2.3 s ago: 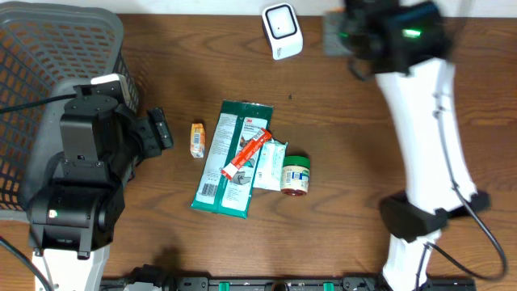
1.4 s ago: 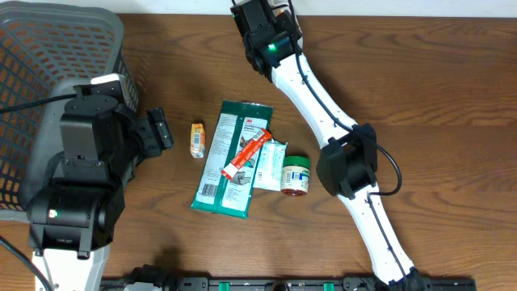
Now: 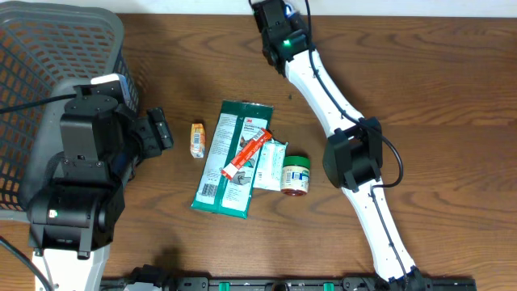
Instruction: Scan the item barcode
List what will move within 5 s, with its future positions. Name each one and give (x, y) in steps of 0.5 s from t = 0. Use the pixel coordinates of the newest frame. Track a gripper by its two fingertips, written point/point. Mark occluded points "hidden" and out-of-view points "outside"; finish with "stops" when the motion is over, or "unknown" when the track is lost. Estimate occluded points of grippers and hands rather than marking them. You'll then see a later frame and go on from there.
small orange box: hidden hidden (341, 68) (396, 95) (431, 126) (456, 150) stops
robot's right gripper: (297, 25)/(297, 25) (303, 28)/(303, 28) (346, 53)/(346, 53) (407, 92)/(407, 92) (443, 138)/(443, 138) (461, 148)/(486, 177) (464, 112)/(485, 144) (407, 106)/(407, 106) (328, 109)/(341, 111) (278, 124)/(289, 122) (254, 143)/(264, 138)

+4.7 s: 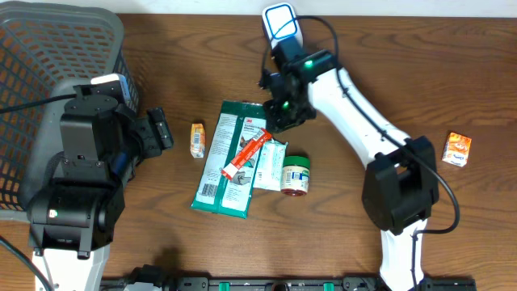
robot's right gripper: (267, 131)/(275, 129) (251, 146)/(262, 140) (243, 146)/(258, 141) (254, 159)/(254, 159) (261, 157)/(291, 149) (279, 155)/(320, 148) (277, 168)/(300, 164) (284, 169)/(306, 165) (286, 171)/(311, 166) (289, 171)/(314, 165) (293, 173)/(318, 165)

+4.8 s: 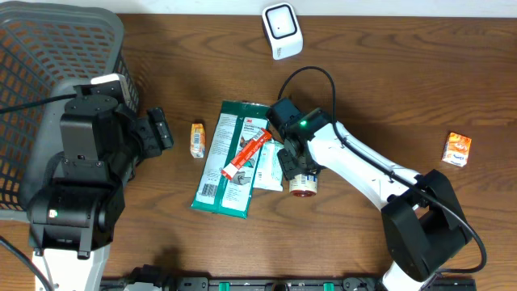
jar with green lid: (304, 176) (307, 177) (307, 177) (305, 178) (305, 179) (305, 179) (309, 167) (321, 143) (327, 146) (313, 148) (303, 142)
robot's right gripper: (292, 171)/(316, 164) (296, 176)/(322, 169) (294, 178)/(322, 172) (292, 180)/(319, 176) (292, 180)/(317, 177) (293, 180)/(316, 177) (297, 167)/(321, 162) (307, 146)/(334, 141) (323, 154)/(351, 150) (297, 155)/(320, 151) (290, 146)/(311, 143)

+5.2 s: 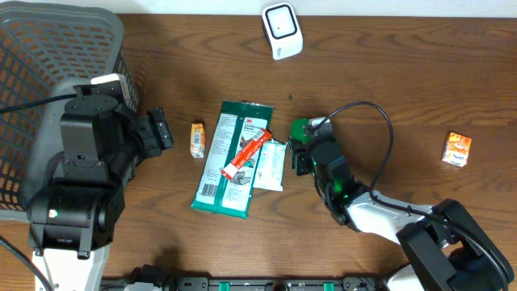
jar with green lid: (302, 138) (299, 138) (300, 140) (300, 141) (300, 141) (301, 145) (304, 150) stops
robot's right gripper: (290, 139)/(312, 135) (287, 141)/(309, 133) (288, 146)/(309, 137) (289, 147)/(310, 139) (289, 147)/(310, 139) (283, 150)/(316, 136) (281, 150)/(314, 136) (288, 152)/(324, 135) (313, 129)/(354, 117) (302, 140)/(340, 131) (291, 157)/(324, 146)

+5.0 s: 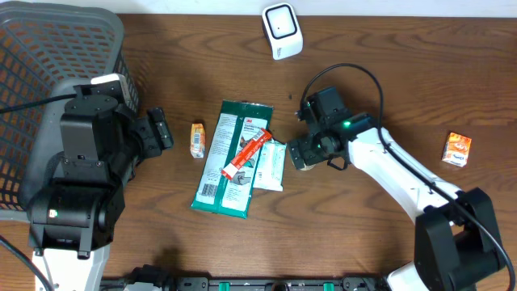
robot's right gripper: (291, 157)/(324, 146) (288, 162)/(315, 141) (283, 145)/(311, 123) (288, 159)/(310, 140) (298, 162)/(314, 148) (297, 159)/(315, 147) (300, 156)/(322, 151) (295, 154)/(325, 151) (292, 153)/(323, 154) (287, 152)/(323, 154) (299, 156)/(321, 153)

